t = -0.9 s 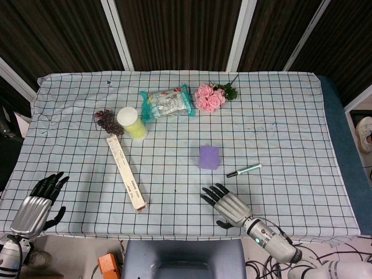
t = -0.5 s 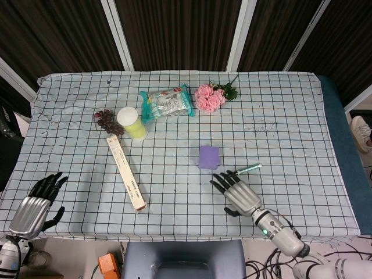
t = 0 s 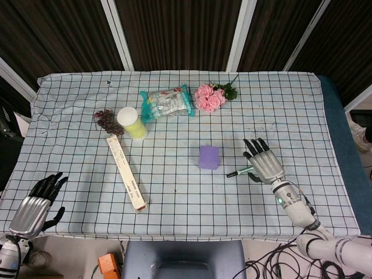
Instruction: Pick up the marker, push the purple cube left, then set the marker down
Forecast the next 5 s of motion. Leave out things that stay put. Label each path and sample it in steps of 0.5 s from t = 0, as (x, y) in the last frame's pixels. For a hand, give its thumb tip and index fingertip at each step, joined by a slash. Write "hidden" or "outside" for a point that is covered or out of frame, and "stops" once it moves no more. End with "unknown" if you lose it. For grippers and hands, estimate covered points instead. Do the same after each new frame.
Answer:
green marker with black cap: (244, 170) (244, 170) (244, 170) (244, 171) (245, 169) (238, 163) (225, 158) (203, 158) (196, 164) (231, 168) (238, 171)
purple cube: (209, 158) (209, 158) (209, 158) (209, 158) (209, 158) (207, 158) (198, 157) (175, 156) (160, 159) stops
left robot hand: (63, 207)/(68, 177) (63, 206)/(67, 176) (63, 206)/(67, 177) (62, 206)/(65, 176) (61, 207)/(65, 177) (59, 207)/(62, 176) (57, 206)/(59, 176) (56, 207)/(58, 176) (55, 208)/(57, 177) (58, 209)/(62, 178) (59, 208)/(62, 178)
right robot hand: (248, 173)/(244, 154) (246, 173)/(245, 159) (244, 174)/(243, 161) (243, 175)/(243, 163) (245, 172)/(245, 160) (237, 166)/(237, 154) (223, 161)/(223, 149) (202, 161)/(200, 149) (196, 167)/(193, 155) (231, 172)/(228, 158) (249, 180)/(245, 158)

